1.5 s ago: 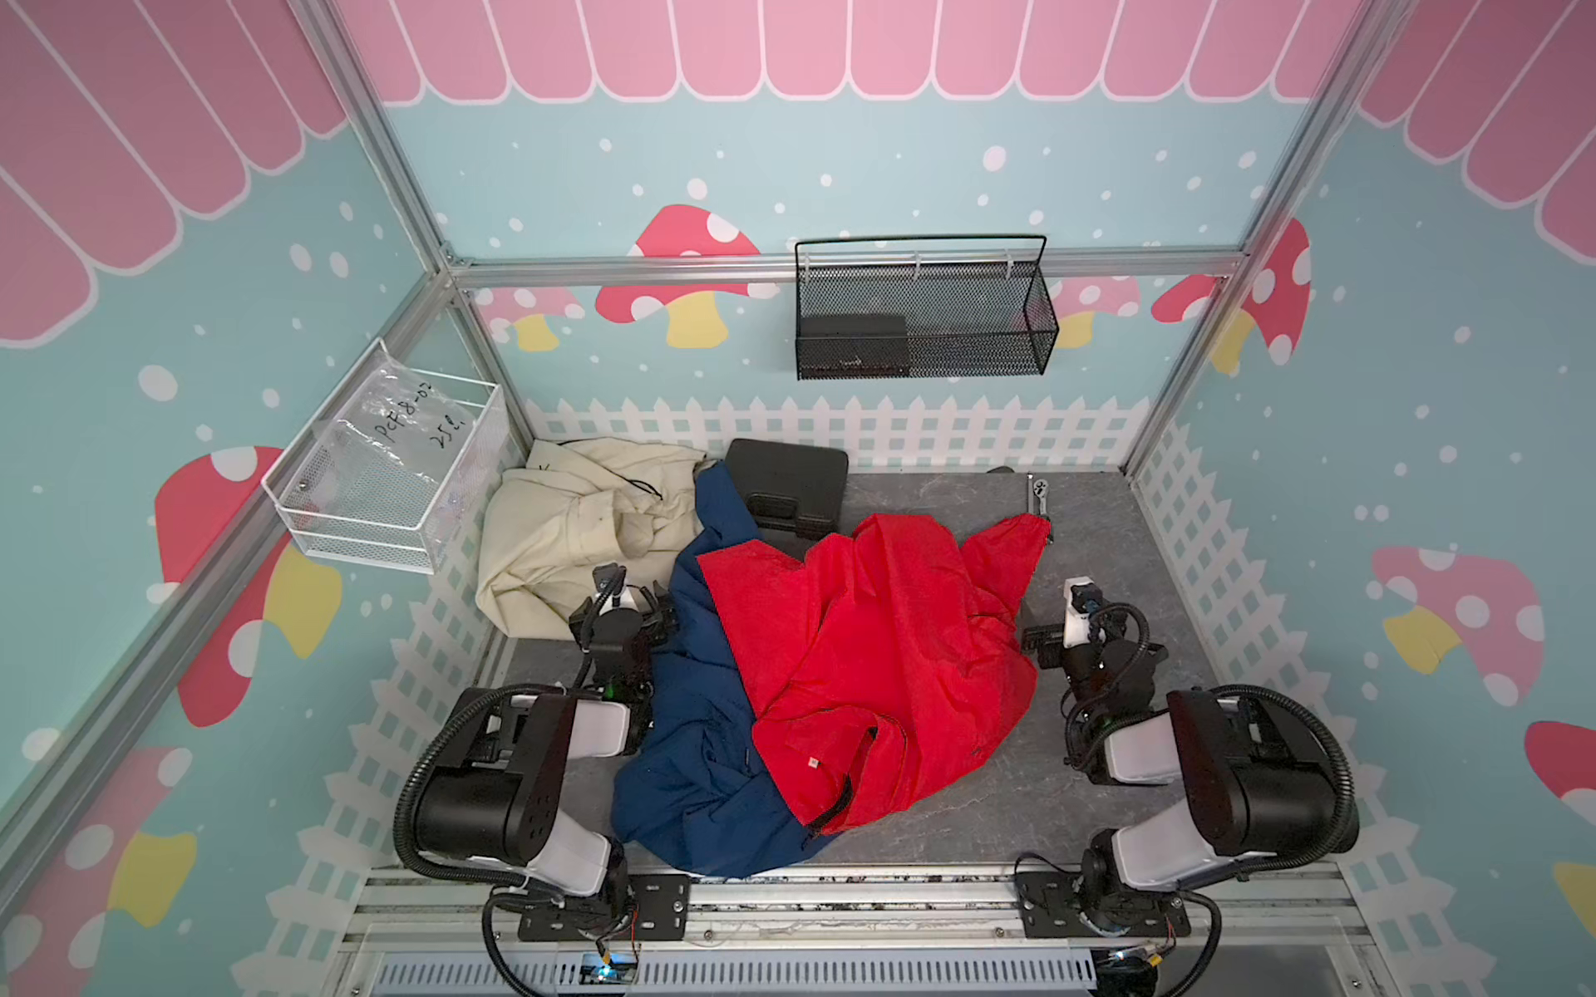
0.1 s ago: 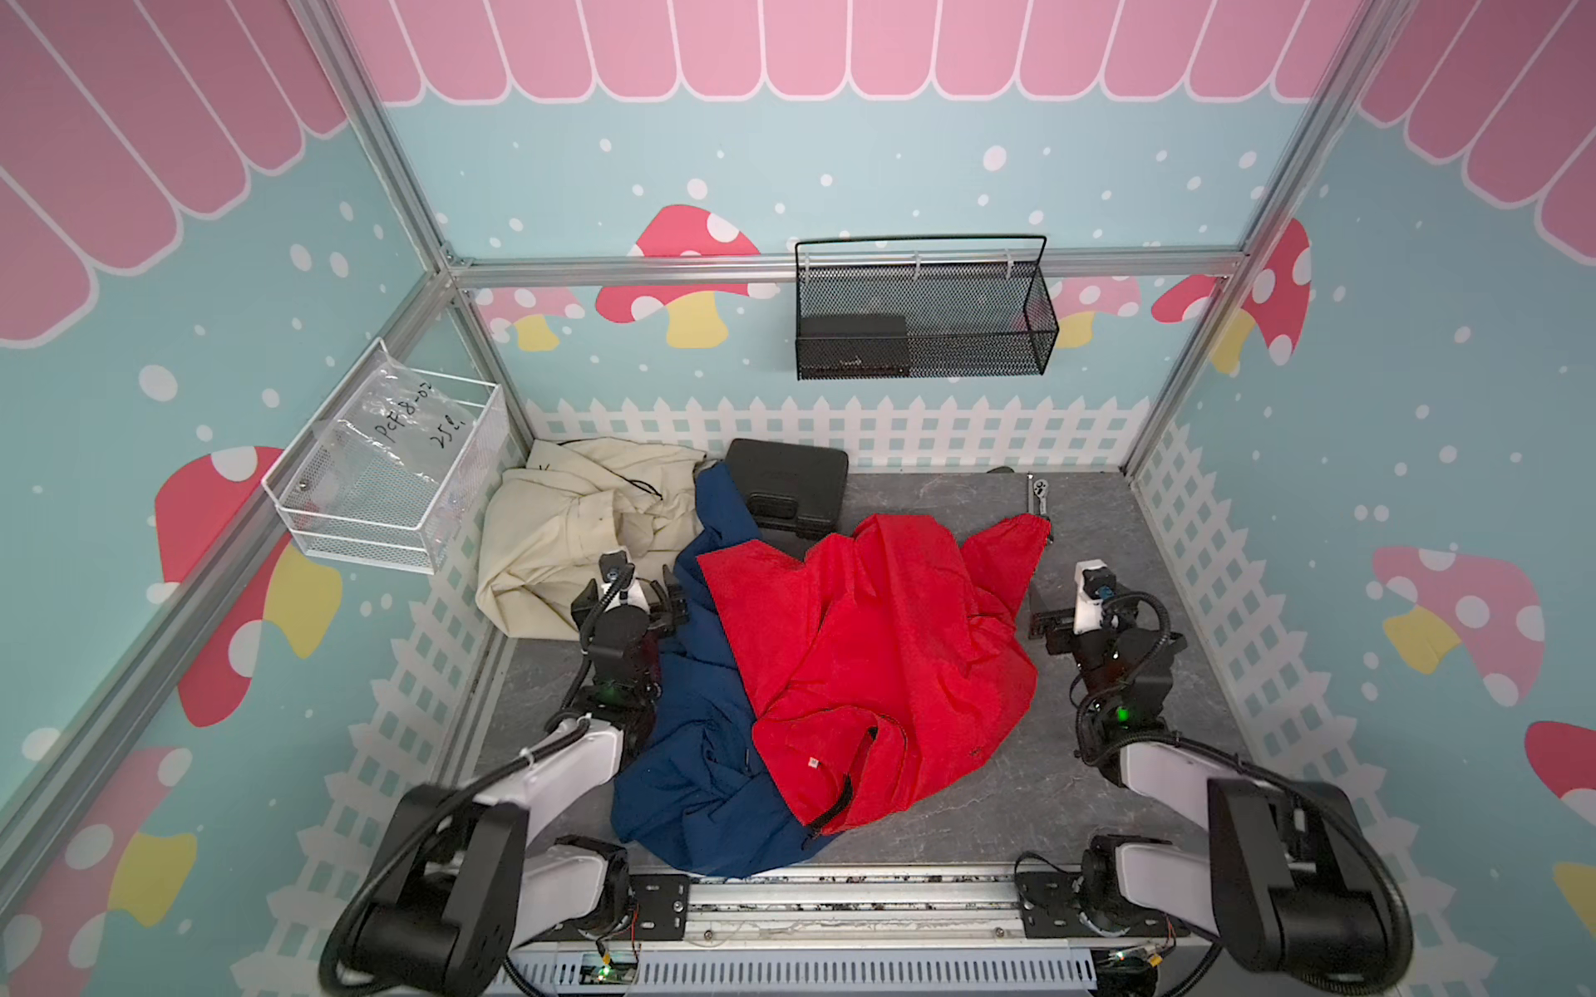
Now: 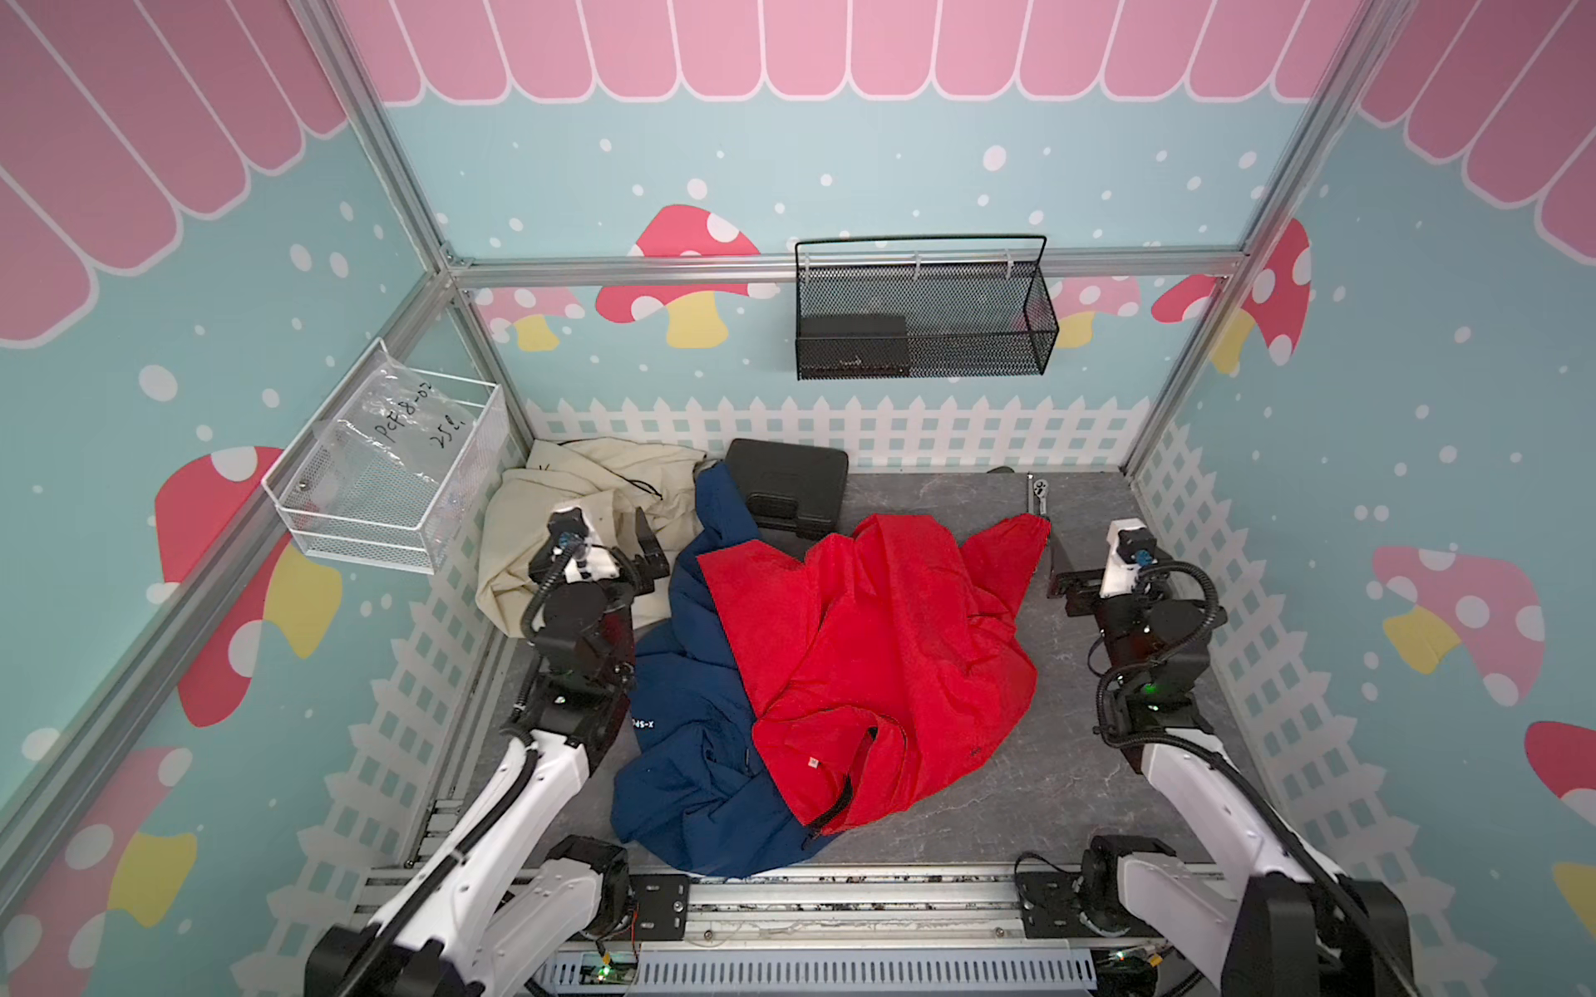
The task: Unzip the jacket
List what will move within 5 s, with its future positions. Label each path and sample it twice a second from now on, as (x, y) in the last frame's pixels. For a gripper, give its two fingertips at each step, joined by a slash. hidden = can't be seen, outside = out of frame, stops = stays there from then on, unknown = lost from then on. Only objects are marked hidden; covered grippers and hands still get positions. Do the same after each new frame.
red jacket: (878, 653) (878, 653) (878, 653) (878, 653) (878, 653) (878, 643) (880, 563) (940, 495) (895, 530) (877, 569) (870, 605)
robot's left gripper: (568, 529)/(643, 513) (703, 567)/(753, 609) (786, 659)/(799, 716) (818, 696)/(823, 744) (816, 712)/(820, 744) (821, 677)/(822, 678) (808, 412)/(808, 413) (716, 275)/(717, 276) (772, 208)/(773, 208) (739, 371)/(788, 372) (641, 484)/(688, 466)
robot's right gripper: (1052, 538)/(1123, 531) (1014, 575)/(1059, 566) (990, 640)/(1025, 643) (991, 668)/(1027, 680) (983, 706)/(1024, 729) (998, 671)/(1000, 672) (1058, 466)/(1060, 465) (1211, 358)/(1215, 355) (1065, 336)/(1068, 335) (958, 429)/(997, 427) (982, 469)/(1028, 461)

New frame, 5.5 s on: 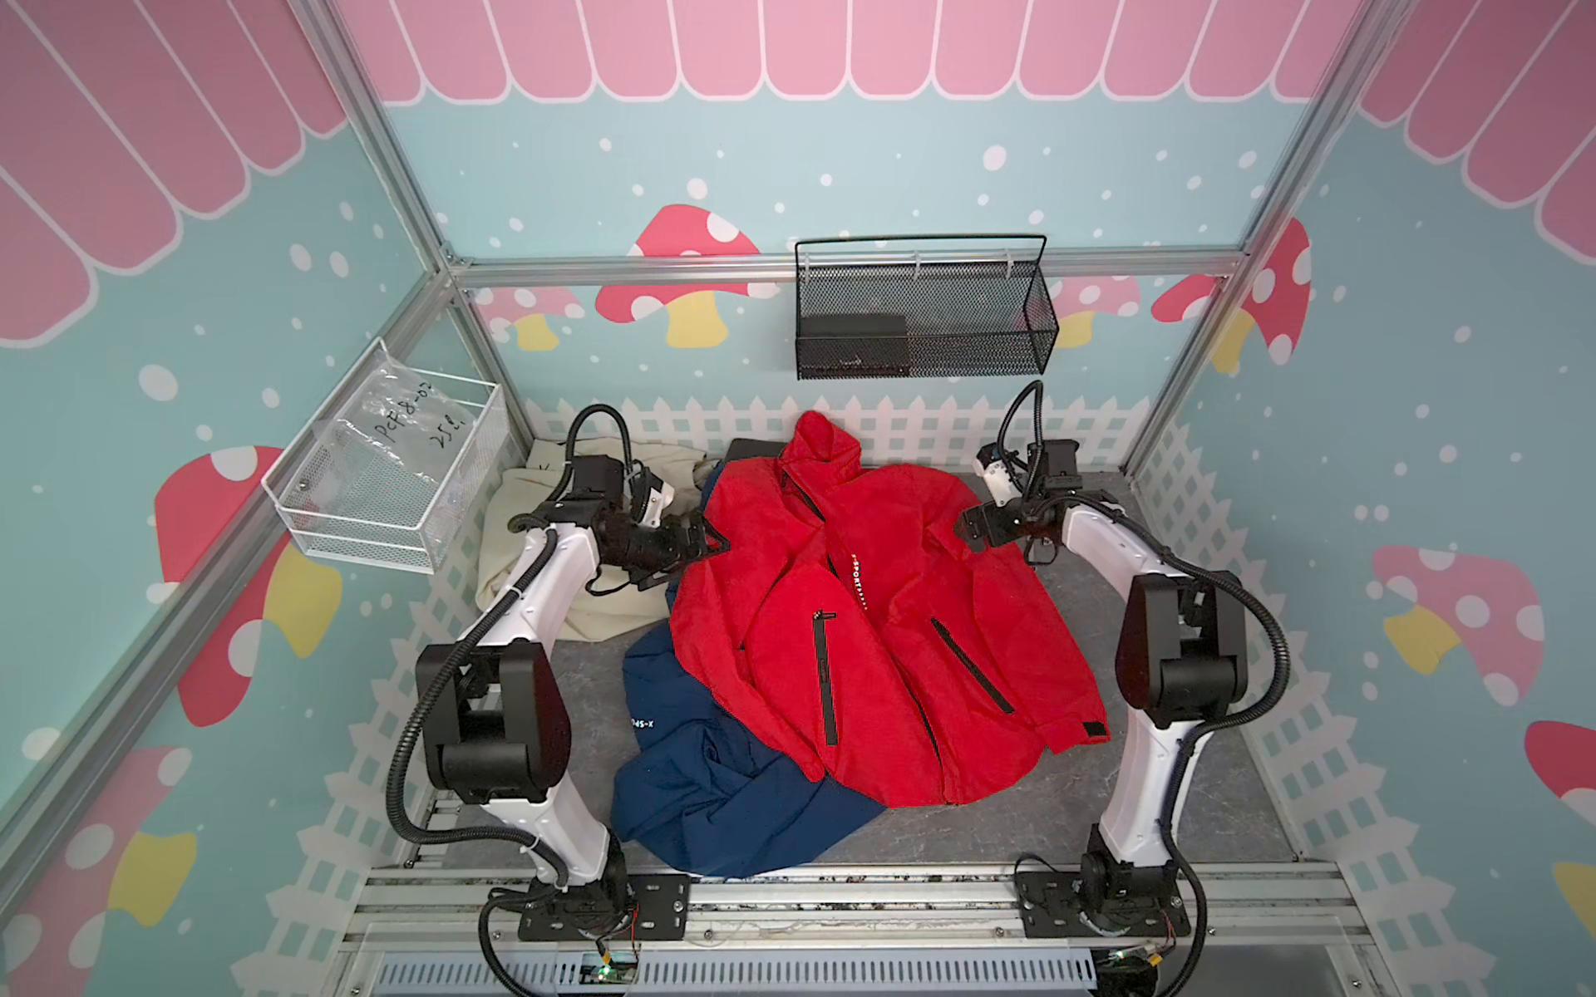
red jacket: (865, 631) (873, 611) (877, 598) (876, 598) (875, 598) (875, 598) (875, 598) (875, 598) (878, 598) (884, 611) (895, 628)
robot's left gripper: (685, 571)/(728, 547) (716, 563)/(719, 561) (653, 481)/(653, 481) (621, 473)/(664, 456) (721, 588)/(761, 575) (725, 640)/(759, 626) (736, 643)/(759, 633) (746, 640)/(755, 636) (755, 630)/(755, 630) (751, 647)/(752, 646) (756, 669)/(756, 669)
robot's right gripper: (957, 528)/(1003, 511) (979, 513)/(981, 512) (1063, 446)/(1066, 446) (1034, 474)/(1076, 477) (995, 546)/(1030, 547) (982, 567)/(1014, 570) (974, 568)/(1004, 572) (981, 577)/(984, 578) (992, 563)/(994, 563) (1008, 575)/(1011, 576) (1029, 596)/(1031, 596)

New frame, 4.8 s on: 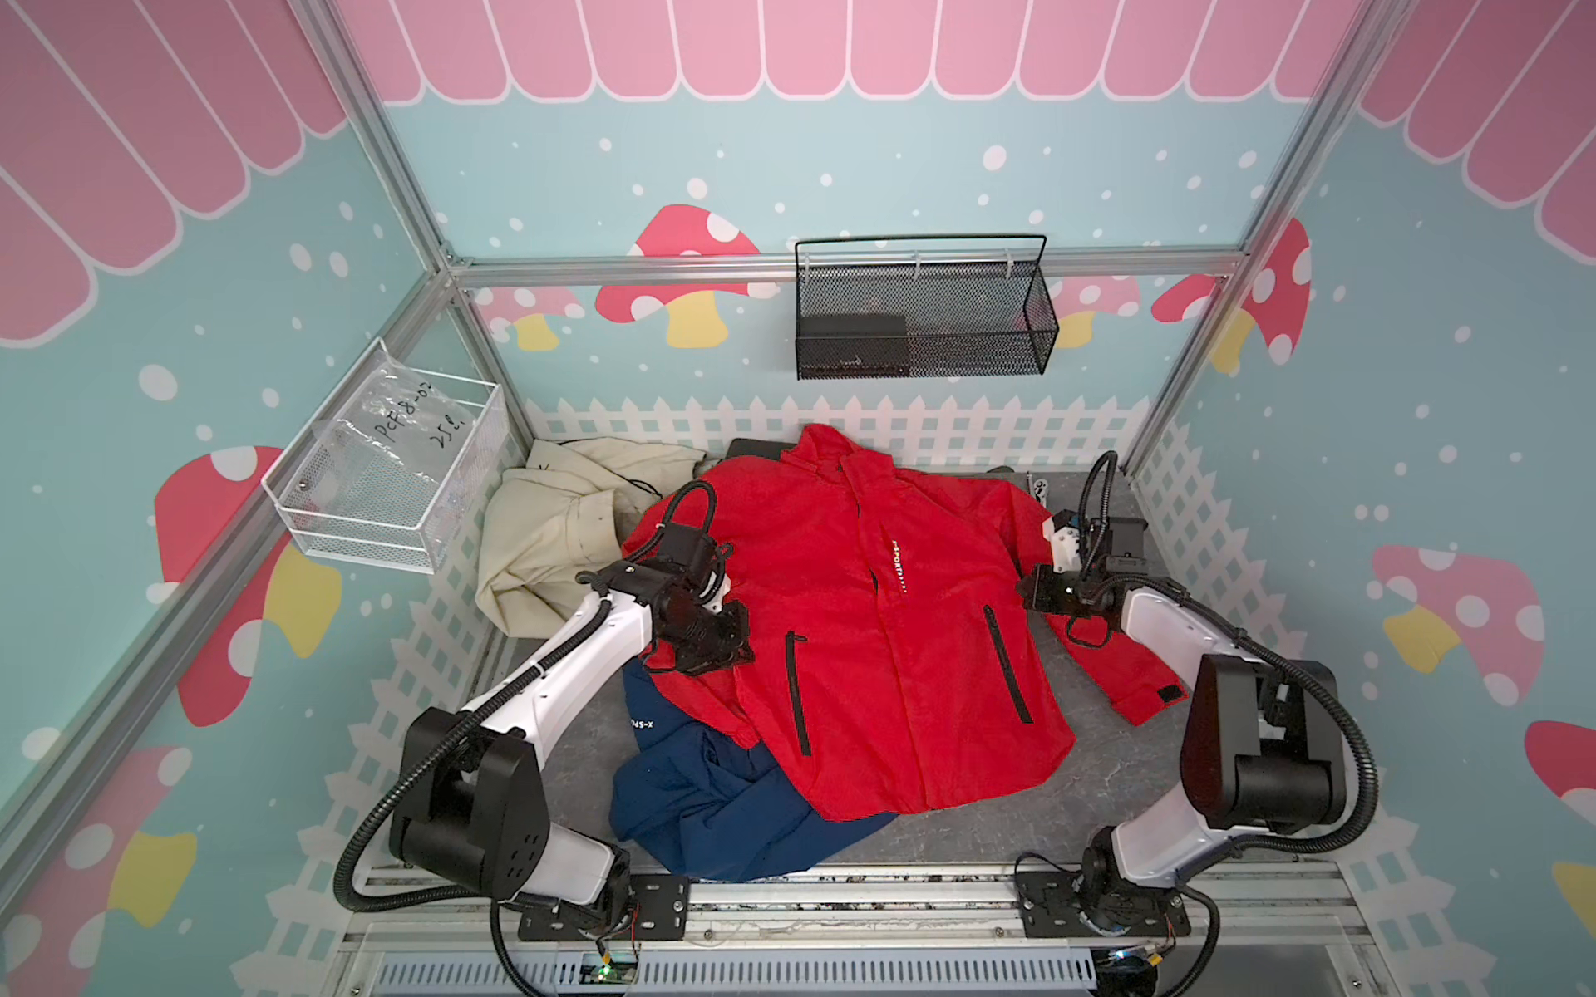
robot's left gripper: (751, 659)/(752, 659) (752, 676)/(773, 671) (728, 560)/(770, 555) (801, 520)/(839, 523) (816, 514)/(847, 511) (814, 533)/(842, 527) (811, 524)/(838, 518) (808, 522)/(833, 515) (802, 514)/(828, 510) (799, 504)/(826, 509) (805, 466)/(819, 496)
robot's right gripper: (1019, 587)/(1021, 587) (1031, 595)/(1050, 599) (1005, 529)/(1041, 526) (927, 544)/(950, 538) (873, 519)/(896, 514) (856, 506)/(875, 503) (866, 505)/(880, 502) (870, 501)/(879, 500) (868, 494)/(870, 494) (873, 481)/(875, 480) (890, 488)/(891, 486)

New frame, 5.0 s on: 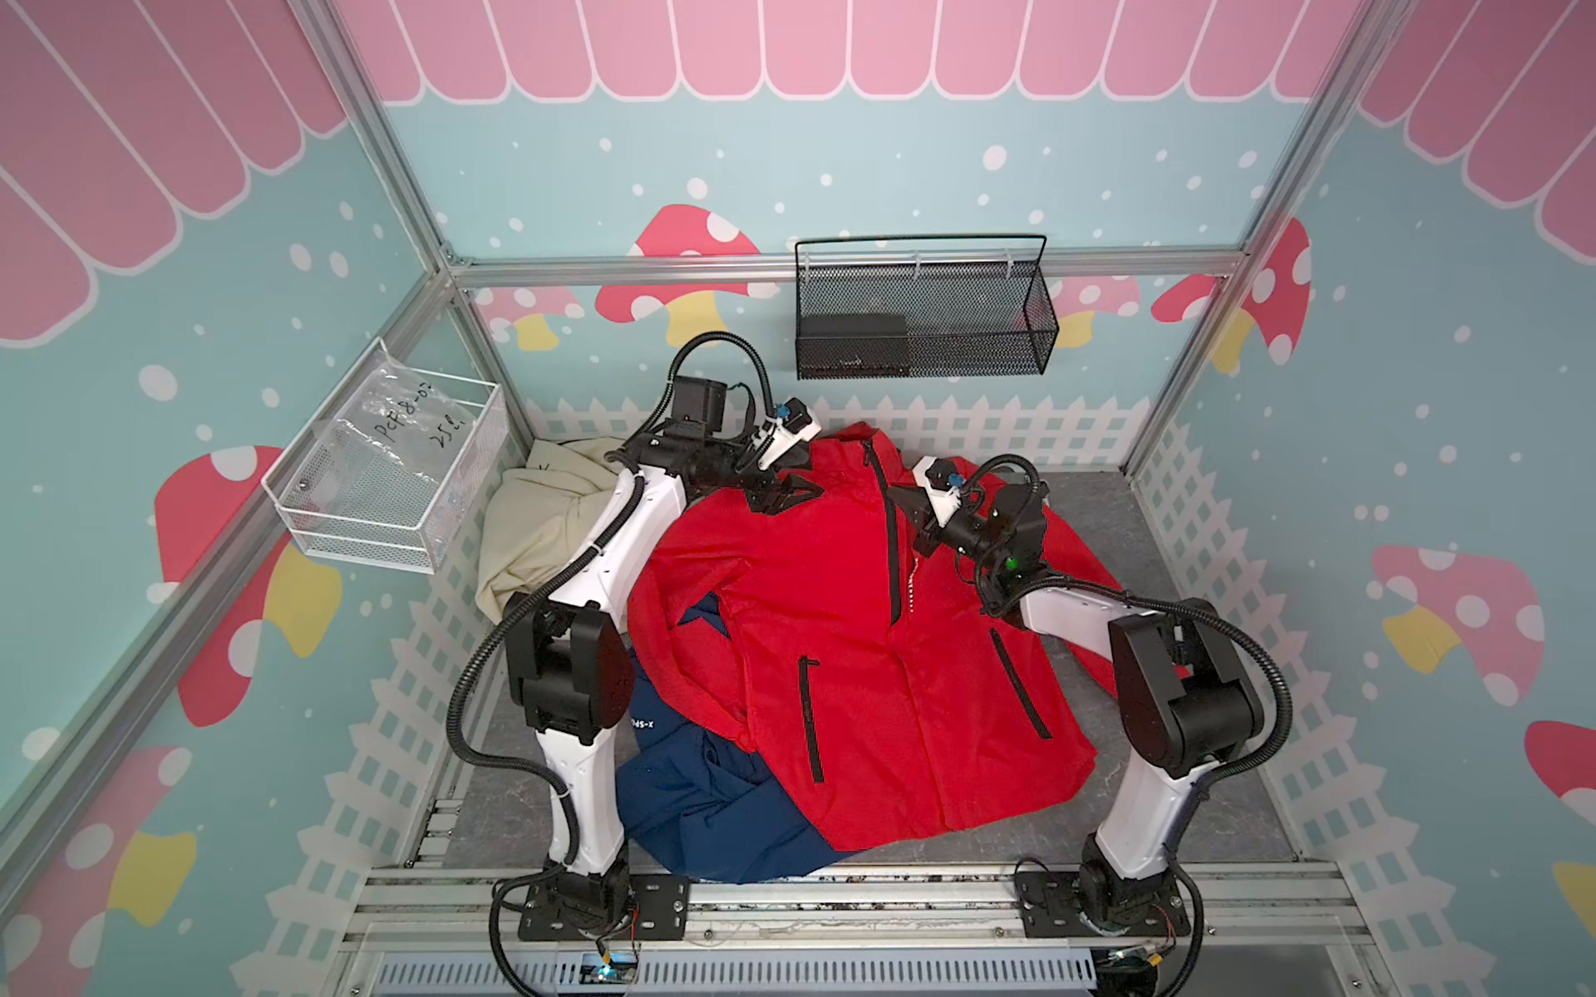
robot's left gripper: (808, 461)/(821, 492) (837, 435)/(845, 473) (857, 450)/(862, 484) (862, 469)/(862, 473) (868, 462)/(868, 463) (871, 465)/(871, 466) (872, 466)/(873, 467) (873, 471)/(874, 471) stops

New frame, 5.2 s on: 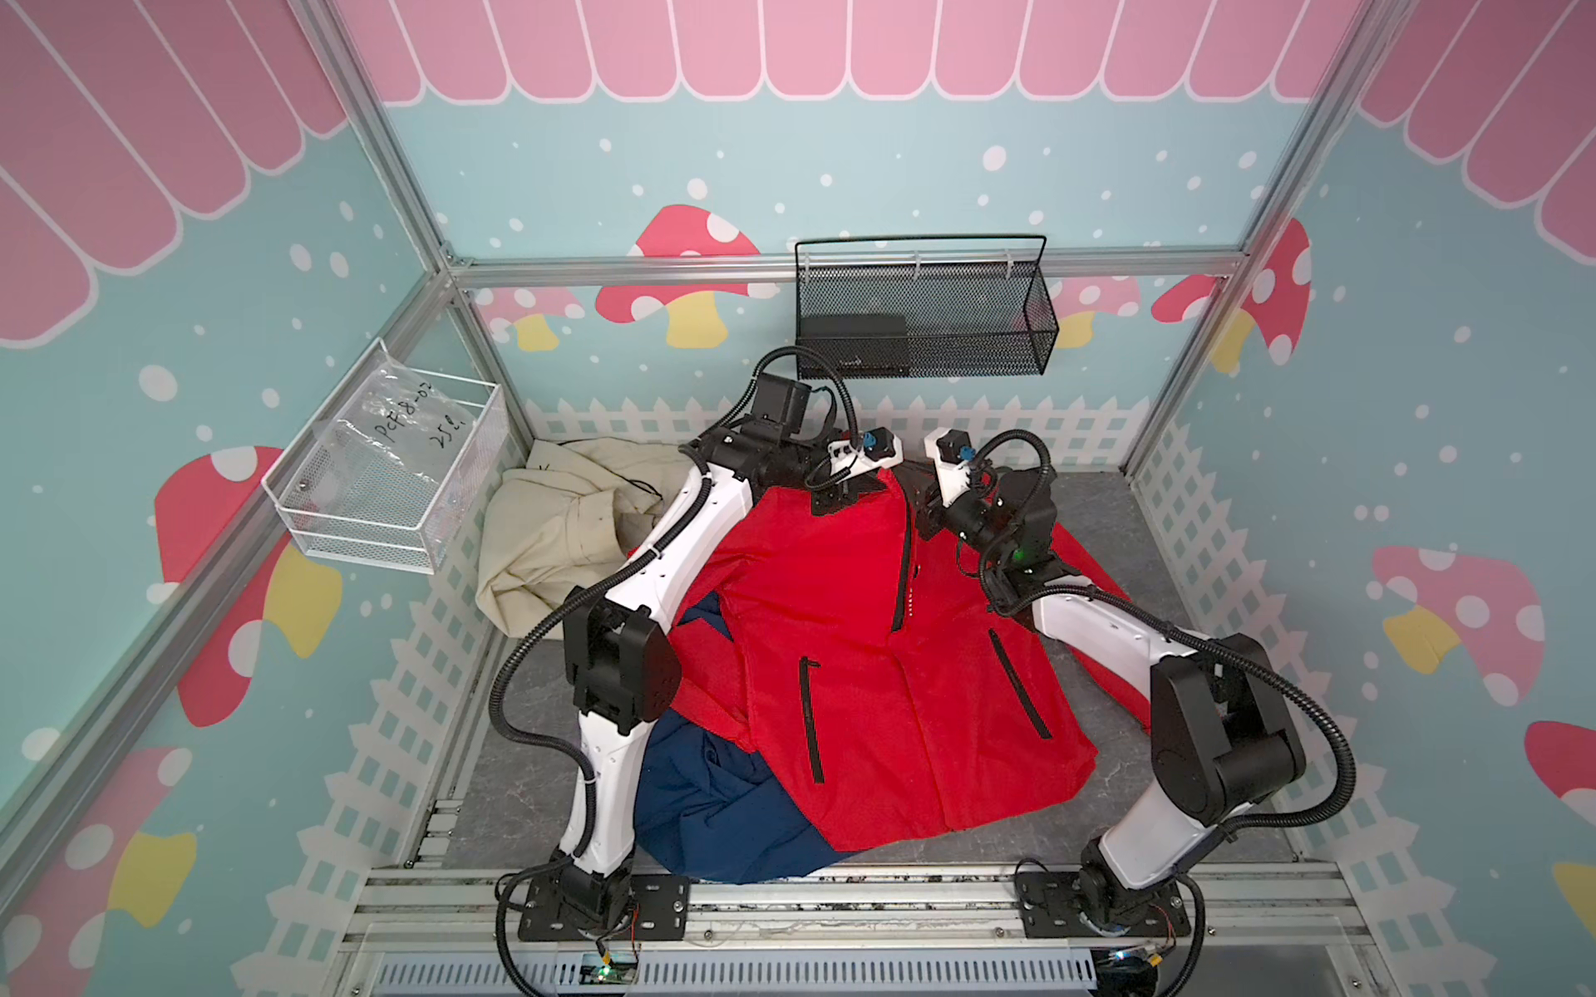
robot's left gripper: (884, 485)/(884, 486) (884, 486)/(884, 486) (883, 487)/(884, 488) (883, 481)/(884, 495) (890, 479)/(891, 497) (893, 476)/(894, 477) (895, 469)/(895, 469) (894, 468)/(895, 469) (884, 457)/(884, 457) (886, 441)/(886, 442) (875, 407)/(876, 408)
robot's right gripper: (895, 468)/(903, 462) (894, 470)/(903, 463) (893, 478)/(898, 473) (902, 482)/(905, 480) (904, 484)/(906, 482) (908, 482)/(910, 480) (913, 479)/(915, 477) (912, 481)/(914, 479) (914, 496)/(916, 494) (915, 497)/(918, 495) (921, 546)/(923, 544)

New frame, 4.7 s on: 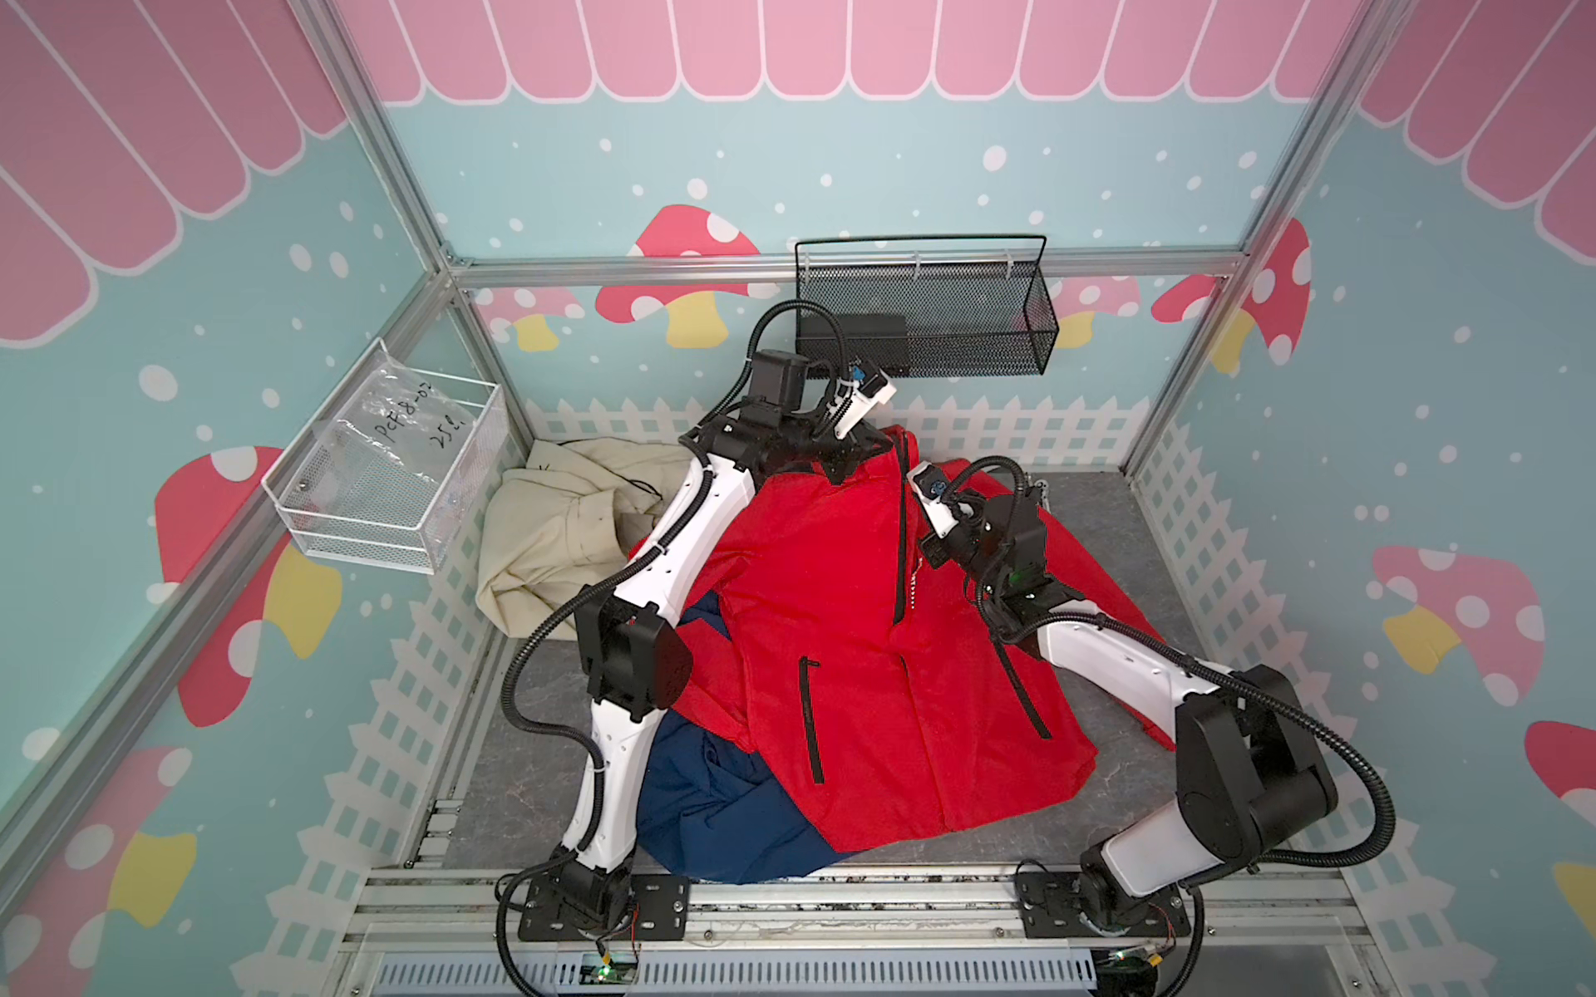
robot's left gripper: (887, 441)/(887, 441) (871, 396)/(871, 396) (853, 371)/(854, 372) (836, 358)/(837, 359) (835, 358)/(835, 358) (834, 358)/(834, 358) (827, 365)/(828, 365) (817, 367)/(817, 367) stops
robot's right gripper: (916, 498)/(918, 496) (924, 562)/(926, 560) (940, 594)/(942, 592) (952, 619)/(954, 617) (955, 641)/(956, 638) (970, 679)/(971, 676) (986, 714)/(986, 711) (999, 727)/(999, 724) (1007, 737)/(1006, 733) (1015, 749)/(1014, 746) (1014, 757)/(1013, 753)

